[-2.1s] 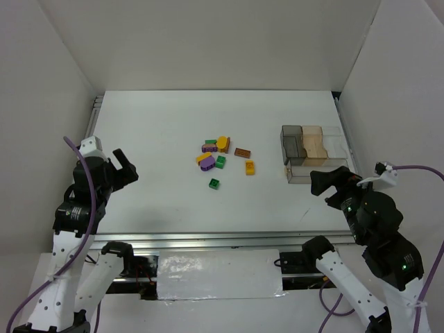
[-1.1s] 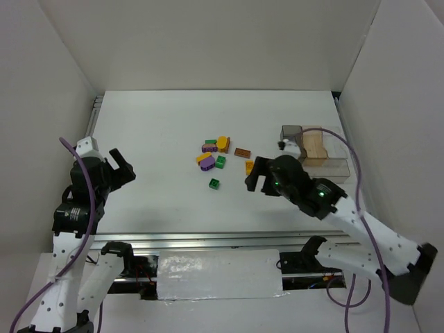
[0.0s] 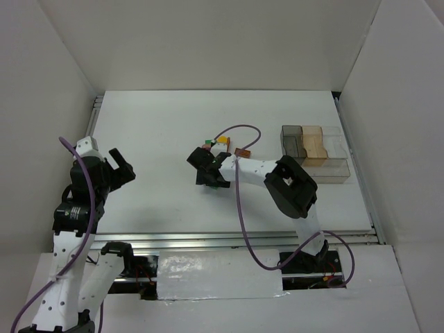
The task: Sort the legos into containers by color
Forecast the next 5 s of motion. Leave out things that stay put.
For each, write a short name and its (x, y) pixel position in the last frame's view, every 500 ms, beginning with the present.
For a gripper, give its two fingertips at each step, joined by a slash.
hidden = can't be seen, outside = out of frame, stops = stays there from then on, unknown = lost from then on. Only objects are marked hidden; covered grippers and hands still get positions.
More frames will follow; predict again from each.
green square brick: hidden (214, 184) hidden (291, 145) hidden hidden hidden hidden hidden (291, 146) (291, 146)
green square brick: hidden hidden (220, 162) (220, 162) (220, 162) (220, 162) (220, 162) (221, 163) (242, 151) (278, 127) (286, 138)
robot's right gripper: (205, 181)/(224, 183) (213, 180)/(222, 181) (264, 126)/(272, 129) (293, 136)/(301, 139) (286, 134)/(301, 141) (222, 141)/(239, 141) (214, 151)/(230, 154) (219, 159)/(231, 161) (225, 164)/(233, 165) (278, 119)/(287, 121) (289, 131)/(297, 133)

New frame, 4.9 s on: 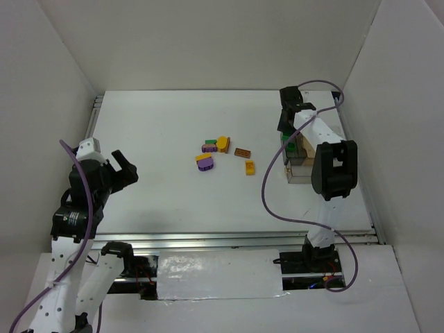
green square brick: (210, 142) (210, 142) (210, 142) (210, 142) hidden hidden hidden hidden hidden hidden (243, 178)
purple brick with tan layer: (209, 148) (209, 148) (209, 148) (209, 148) (209, 148) (209, 148) (209, 148) (205, 150) (199, 153) hidden hidden
robot's left gripper: (111, 176)/(135, 166) (111, 176)/(136, 166) (117, 175)/(141, 165) (167, 145)/(190, 141) (190, 142)/(211, 144) (199, 134)/(218, 141) (196, 139)/(215, 143) (194, 148)/(211, 150) (193, 151)/(208, 153) (203, 131)/(218, 136) (239, 168)/(246, 188)
robot's right gripper: (286, 130)/(294, 133) (290, 130)/(303, 135) (283, 125)/(304, 133) (257, 136)/(277, 140) (258, 157)/(276, 159) (254, 165)/(271, 166) (253, 166)/(270, 166) (253, 167)/(270, 167) (252, 167)/(269, 167) (251, 164)/(267, 167) (257, 156)/(272, 160)

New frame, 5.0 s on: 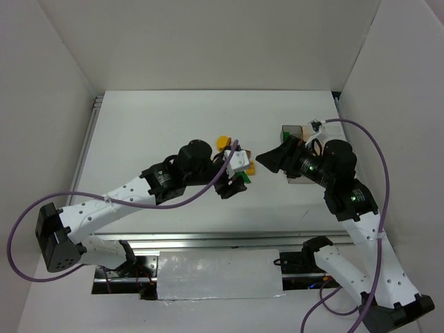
green square brick: (243, 178) hidden hidden (242, 182) (246, 175) (248, 180) (245, 184) (244, 192) (245, 187) (250, 176) hidden
purple brick with tan layer: hidden hidden hidden (234, 187) (238, 178) (239, 183) (237, 188) (236, 195) (234, 193) (227, 191) (197, 182)
robot's left gripper: (239, 168)/(246, 188) (246, 176)/(251, 198) (245, 180)/(249, 202) (238, 168)/(249, 195) (211, 149)/(231, 163) (233, 174)/(239, 190) (240, 180)/(241, 189) (238, 187)/(239, 197) (239, 186)/(239, 196) (230, 183)/(232, 192) (196, 172)/(203, 178)
robot's right gripper: (257, 156)/(272, 160) (245, 185)/(259, 187) (240, 191)/(245, 191) (238, 187)/(242, 187) (242, 179)/(246, 176) (244, 188)/(244, 180) (242, 192)/(241, 183) (243, 195)/(242, 182) (242, 195)/(241, 187) (250, 179)/(250, 172) (288, 116)/(296, 120)

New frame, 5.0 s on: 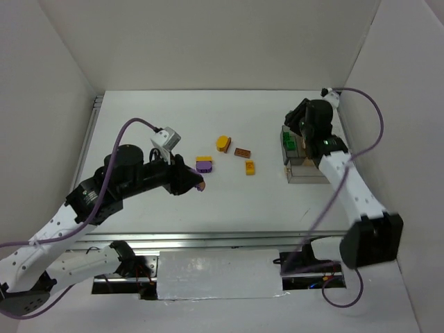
purple brick with tan layer: (198, 182) (180, 193) (181, 196) (181, 196) (193, 192) (206, 187) (222, 174) (252, 140) hidden hidden (308, 145)
robot's left gripper: (195, 172)/(203, 178) (177, 185)/(186, 190) (177, 187)/(186, 192) (177, 187)/(186, 192) (199, 173)/(204, 180) (211, 176)/(213, 183) (214, 179)/(216, 186) (164, 156)/(186, 158) (142, 183)/(168, 186) stops
robot's right gripper: (288, 116)/(296, 120) (301, 134)/(308, 138) (296, 137)/(303, 141) (291, 135)/(304, 141) (229, 173)/(234, 164) (219, 203)/(216, 188) (208, 195)/(207, 188) (241, 146)/(247, 145) (317, 129)/(324, 134) (313, 136)/(320, 140) (307, 133)/(324, 144)

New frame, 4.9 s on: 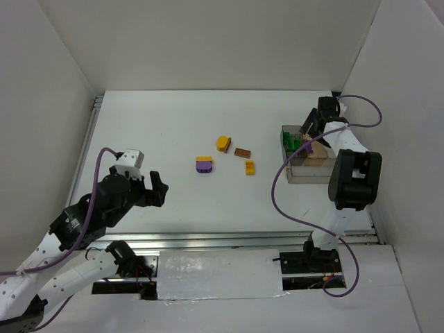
long yellow brick: (204, 159) (204, 159) hidden hidden hidden (234, 178) (240, 192) (243, 200) (241, 198) (240, 196) (248, 180)
rounded purple brick: (204, 166) (204, 166) (204, 166) (204, 166) (203, 171) hidden (232, 198) (232, 200) (231, 199) stops
robot's left gripper: (142, 181)/(168, 185) (165, 177)/(191, 179) (193, 164)/(215, 164) (192, 165)/(213, 164) (197, 165)/(213, 165) (217, 167)/(229, 180) (236, 184)/(243, 204) (235, 189)/(241, 210) (233, 185)/(240, 205) stops
robot's right gripper: (308, 133)/(325, 143) (275, 126)/(295, 136) (267, 153)/(285, 159) (264, 160)/(281, 165) (263, 163)/(280, 167) (247, 166)/(262, 171) (237, 184)/(246, 185) (236, 190)/(241, 191) (234, 198)/(243, 197) (237, 197)/(242, 197) (246, 186)/(250, 186)

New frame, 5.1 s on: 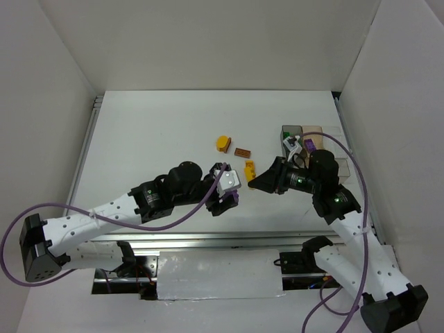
long yellow brick: (250, 178) (281, 153) (323, 130) hidden hidden (333, 144) (334, 145) (335, 144) hidden (335, 144) (335, 144)
rounded purple brick: (231, 196) (227, 191) hidden hidden hidden (185, 200) (185, 201) (190, 196) (202, 194) (207, 202) (206, 196)
robot's left gripper: (231, 183)/(238, 204) (216, 176)/(229, 193) (178, 182)/(197, 187) (172, 188)/(191, 194) (172, 188)/(190, 194) (173, 190)/(191, 196) (173, 190)/(191, 197) (174, 186)/(192, 192) (206, 181)/(212, 197) (210, 187)/(208, 210) (210, 181)/(210, 205)
robot's right gripper: (248, 182)/(252, 182) (280, 155)/(288, 159) (329, 119)/(336, 125) (339, 134)/(347, 138) (334, 138)/(342, 143) (331, 140)/(339, 144) (327, 137)/(343, 146) (332, 117)/(341, 124) (247, 164)/(255, 160) (229, 194)/(229, 190) (210, 197)/(206, 201)

